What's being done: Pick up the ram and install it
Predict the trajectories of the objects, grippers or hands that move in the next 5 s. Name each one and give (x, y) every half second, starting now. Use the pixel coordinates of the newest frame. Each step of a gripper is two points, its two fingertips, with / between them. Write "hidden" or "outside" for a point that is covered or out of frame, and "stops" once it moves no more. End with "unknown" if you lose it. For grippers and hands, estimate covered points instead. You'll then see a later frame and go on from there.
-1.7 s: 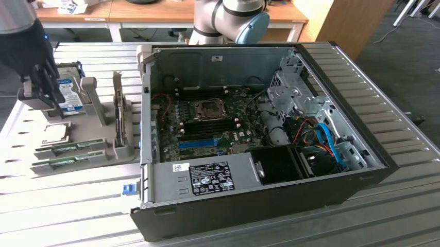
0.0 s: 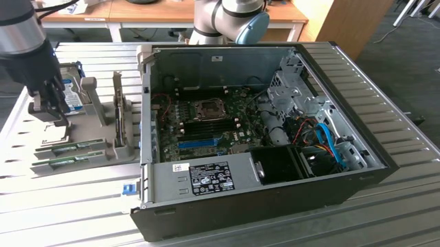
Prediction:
black robot gripper: (58, 120)/(65, 112) (58, 122)/(65, 114) (58, 124)/(65, 116) (57, 128)/(64, 119) (56, 134)/(62, 125) (55, 138)/(62, 129) (54, 140)/(62, 130) (55, 142)/(62, 132) (57, 145)/(64, 134) (59, 148)/(66, 137) (60, 150)/(66, 139)

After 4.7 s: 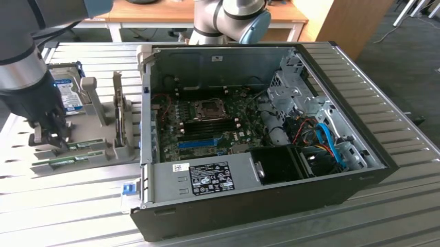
black robot gripper: (60, 149)/(67, 138) (59, 150)/(66, 139) (59, 152)/(66, 141) (59, 154)/(65, 143) (60, 156)/(67, 145) (63, 159)/(69, 147) (65, 161)/(71, 149) (67, 162)/(72, 149) (69, 163)/(74, 150) (72, 162)/(76, 149) (76, 162)/(79, 149)

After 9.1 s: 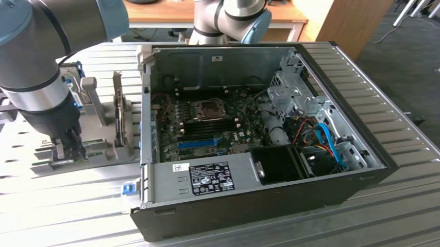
green RAM stick: (69, 159) (69, 159) (69, 159) (69, 159) (68, 159) (68, 158) (65, 155) (61, 151) (57, 145) (53, 140) (48, 135)
black robot gripper: (79, 157)/(80, 154) (79, 157)/(80, 154) (79, 157)/(80, 154) (79, 157)/(80, 154) (79, 157)/(79, 154) (78, 155)/(79, 152) (76, 152)/(76, 149) (73, 148)/(73, 145) (69, 142)/(70, 140) (65, 137)/(66, 134) (61, 131)/(62, 129)

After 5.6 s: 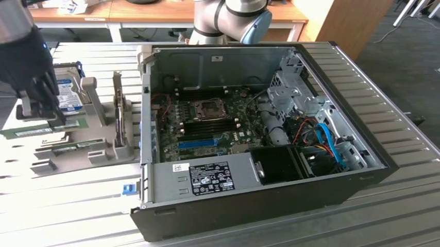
green RAM stick: (43, 128) (39, 122) (35, 116) (32, 110) (28, 105) (26, 100) (24, 96) (22, 93) (23, 92) (27, 91) (37, 91)
black robot gripper: (56, 125)/(58, 122) (52, 118)/(54, 116) (49, 112)/(50, 110) (45, 106)/(46, 104) (41, 100)/(42, 97) (37, 95)/(39, 92) (34, 91)/(36, 88) (33, 88)/(34, 85) (33, 87)/(35, 84) (39, 87)/(40, 84) (49, 87)/(51, 84)

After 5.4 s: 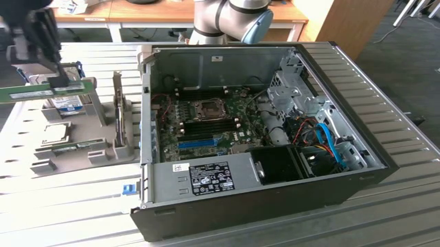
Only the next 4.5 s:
green RAM stick: (45, 91) (58, 90) (70, 89) (84, 89) (97, 88) (111, 87) (124, 87) (138, 86) (151, 86) (164, 85)
black robot gripper: (59, 86)/(61, 84) (73, 86)/(74, 83) (86, 85)/(87, 82) (100, 85)/(101, 82) (113, 84)/(114, 81) (127, 83)/(127, 80) (140, 83)/(141, 80) (154, 82)/(154, 79) (167, 82)/(168, 79) (181, 81)/(181, 78)

